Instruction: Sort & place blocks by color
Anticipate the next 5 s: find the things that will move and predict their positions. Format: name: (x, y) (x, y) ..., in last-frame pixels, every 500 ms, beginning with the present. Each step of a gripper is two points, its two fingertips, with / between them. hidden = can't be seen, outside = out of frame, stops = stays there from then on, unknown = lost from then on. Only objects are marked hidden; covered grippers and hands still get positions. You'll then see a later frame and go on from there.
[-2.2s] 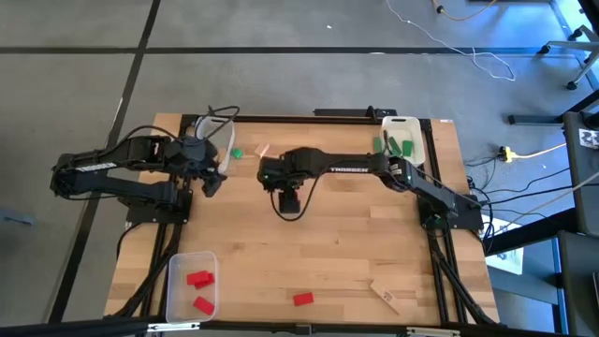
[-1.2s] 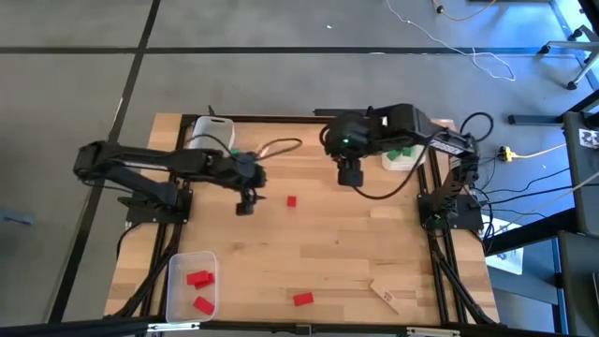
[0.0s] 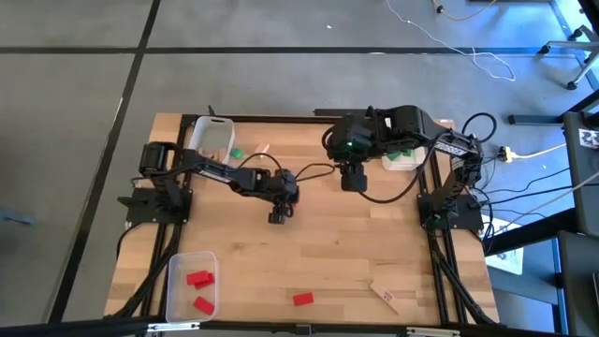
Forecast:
small red cube: (291, 201) (291, 201) (281, 206) (239, 225) (212, 252) (208, 282) (208, 295) (209, 302) stops
robot's left gripper: (294, 194)/(292, 208) (295, 198)/(294, 206) (283, 203)/(283, 210) (246, 207)/(245, 214) (205, 252)/(204, 259) (201, 290)/(201, 298) (205, 294)/(206, 305) (209, 288)/(211, 300) (214, 236)/(219, 247) (223, 200)/(228, 210) (226, 187)/(231, 198)
robot's right gripper: (335, 167)/(336, 153) (335, 167)/(335, 153) (334, 167)/(334, 152) (325, 167)/(324, 152) (320, 162)/(320, 147) (319, 163)/(318, 147) (319, 162)/(318, 147) (319, 163)/(318, 148) (322, 170)/(320, 156) (336, 176)/(337, 163) (360, 226)/(362, 216)

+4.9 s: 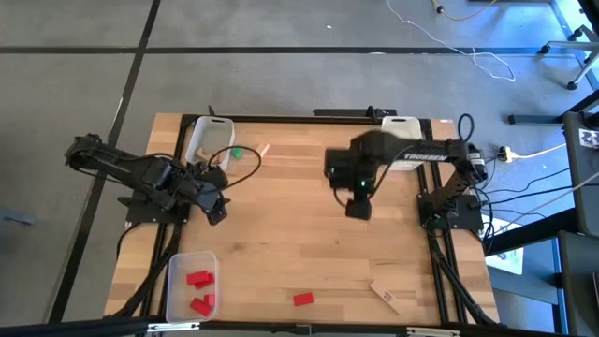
long wooden plank: (386, 297) (386, 297) (386, 297) hidden hidden hidden hidden hidden hidden (289, 169) (289, 169)
robot's left gripper: (226, 189)/(230, 201) (227, 184)/(230, 196) (227, 182)/(230, 194) (227, 174)/(231, 186) (227, 172)/(231, 183) (227, 172)/(231, 183) (227, 172)/(231, 183) (232, 180)/(237, 190) (252, 164)/(257, 172) (269, 162)/(272, 169) (275, 157)/(278, 163)
robot's right gripper: (355, 214)/(356, 203) (376, 265)/(380, 256) (379, 298)/(385, 288) (389, 309)/(397, 300) (394, 309)/(402, 299) (391, 302)/(396, 296) (385, 286)/(389, 279) (357, 240)/(361, 234) (328, 196)/(331, 189) (304, 174)/(307, 166) (302, 172)/(304, 164)

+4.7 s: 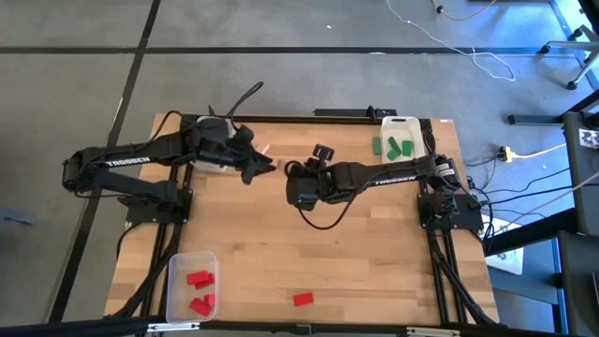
robot's left gripper: (273, 161)/(276, 168) (276, 158)/(280, 164) (277, 157)/(282, 164) (276, 156)/(282, 163) (282, 157)/(288, 162) (284, 155)/(287, 158) (284, 158)/(287, 161) (282, 162)/(285, 166) (283, 160)/(285, 163) (283, 159)/(285, 161) (271, 157)/(273, 158)

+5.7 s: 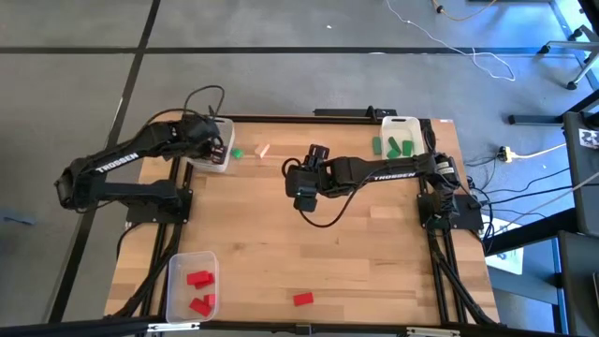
robot's left gripper: (207, 147)/(210, 148) (200, 144)/(206, 146) (205, 142)/(211, 144) (216, 148)/(220, 151) (225, 168)/(227, 172) (224, 172)/(226, 177) (213, 180)/(213, 186) stops
robot's right gripper: (299, 180)/(303, 165) (299, 180)/(303, 165) (300, 183)/(303, 168) (300, 183)/(302, 168) (310, 218)/(307, 204) (320, 255)/(312, 243) (303, 297)/(297, 283) (305, 306)/(299, 291) (309, 307)/(305, 292) (303, 294)/(303, 286) (291, 266)/(293, 258)

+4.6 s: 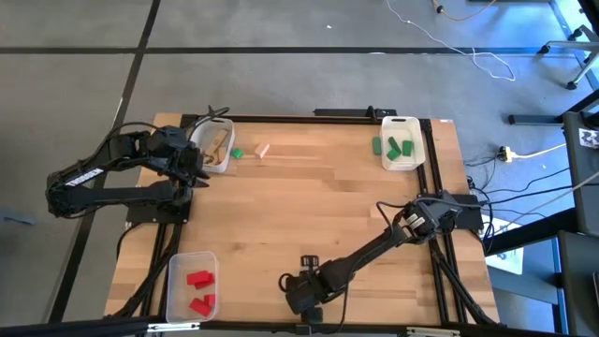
red rectangular block: hidden hidden hidden (245, 187) (243, 182) (243, 182) (243, 181) (243, 181) (243, 178) stops
robot's left gripper: (210, 179)/(209, 186) (209, 180)/(210, 185) (208, 175)/(211, 179) (217, 175)/(220, 178) (223, 174)/(226, 177) (233, 176)/(235, 179) (234, 176)/(236, 180) (233, 176)/(235, 180) (236, 176)/(238, 180) (243, 177)/(244, 180) (242, 174)/(243, 176)
robot's right gripper: (302, 292)/(302, 283) (288, 254)/(290, 246) (269, 220)/(271, 212) (247, 193)/(249, 185) (245, 186)/(247, 178) (245, 185)/(247, 177) (246, 185)/(248, 177) (246, 184)/(248, 176) (245, 182)/(247, 174) stops

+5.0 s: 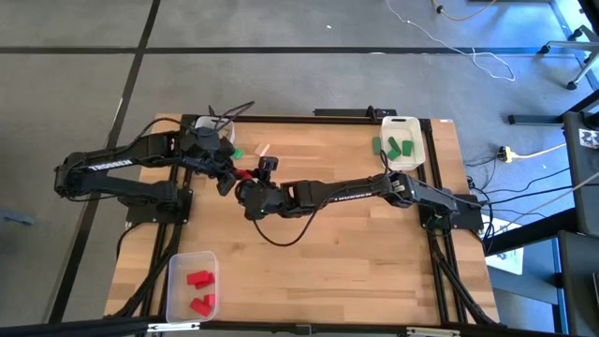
red rectangular block: (242, 175) (205, 200) (175, 230) (184, 246) (189, 263) (194, 281) (196, 288) (197, 295) stops
red rectangular block: (197, 277) (197, 277) (197, 277) (197, 277) (197, 277) (197, 277) (195, 271) (193, 266) stops
robot's left gripper: (242, 174)/(243, 176) (202, 204)/(202, 206) (170, 227)/(169, 230) (183, 246)/(182, 248) (179, 269)/(178, 272) (190, 280)/(190, 282) (192, 278)/(192, 283) (208, 266)/(208, 271) (238, 216)/(238, 221) (242, 156)/(246, 159) (252, 145)/(256, 148)
robot's right gripper: (245, 181)/(247, 171) (242, 189)/(245, 176) (256, 192)/(257, 178) (276, 183)/(278, 169) (281, 175)/(282, 162) (280, 182)/(281, 169) (281, 183)/(282, 169) (293, 183)/(293, 169) (322, 162)/(325, 149) (326, 140)/(330, 129) (327, 128)/(333, 119)

